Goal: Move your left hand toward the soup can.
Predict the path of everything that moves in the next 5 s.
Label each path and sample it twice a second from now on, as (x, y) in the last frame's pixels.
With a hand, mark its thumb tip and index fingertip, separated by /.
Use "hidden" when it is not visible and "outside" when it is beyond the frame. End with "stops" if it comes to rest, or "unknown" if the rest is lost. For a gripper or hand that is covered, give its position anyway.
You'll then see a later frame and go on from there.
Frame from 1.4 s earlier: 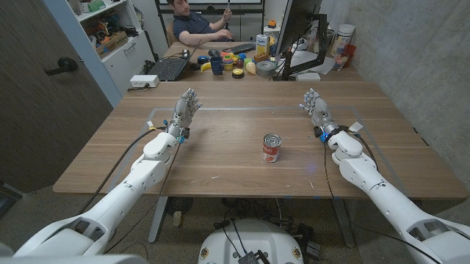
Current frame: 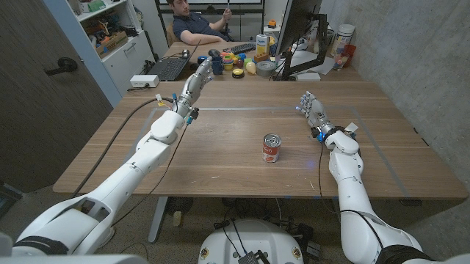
left robot hand: (213, 76)/(210, 57) (235, 69)/(232, 50) (257, 63)/(253, 42) (277, 73)/(283, 49) (290, 93)/(301, 70) (293, 111)/(306, 89) (295, 127)/(308, 107) (295, 144)/(310, 125) (291, 153)/(308, 140) (287, 157)/(304, 144) (286, 158)/(302, 146)

